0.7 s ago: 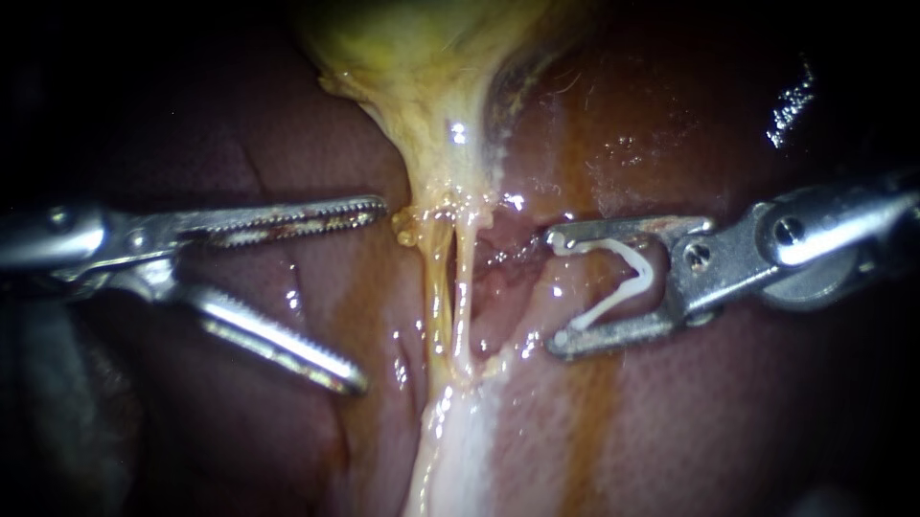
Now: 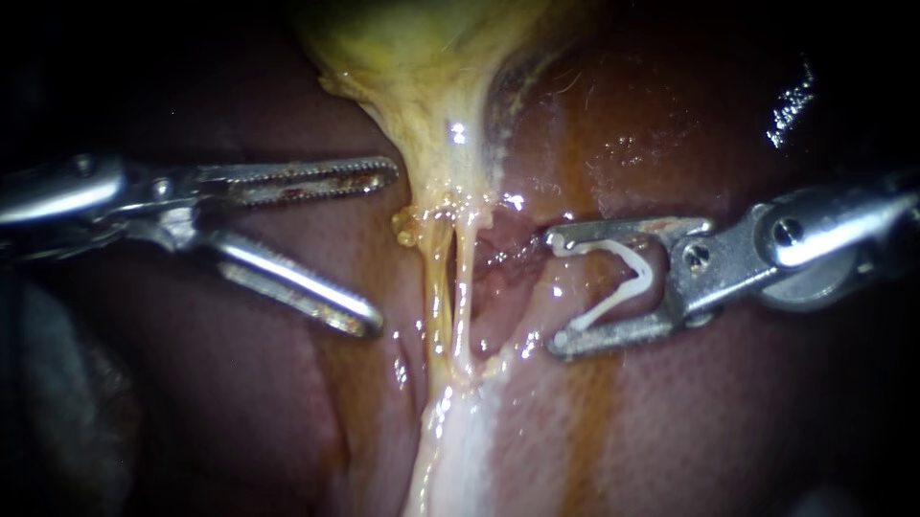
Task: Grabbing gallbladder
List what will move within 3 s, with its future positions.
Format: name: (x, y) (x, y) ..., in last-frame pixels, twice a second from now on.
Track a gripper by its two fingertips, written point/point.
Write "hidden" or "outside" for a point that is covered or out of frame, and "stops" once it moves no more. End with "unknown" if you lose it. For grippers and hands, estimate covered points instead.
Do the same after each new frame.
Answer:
yellow-green gallbladder: (448, 75) (448, 75) (448, 75) (449, 75) (449, 75) (441, 69) (433, 59)
left gripper (forceps): (395, 169)/(378, 329) (409, 177)/(401, 300) (422, 185)/(425, 271) (428, 203)/(430, 252) (420, 220)/(422, 236) (385, 198)/(387, 207) (360, 169)/(361, 177)

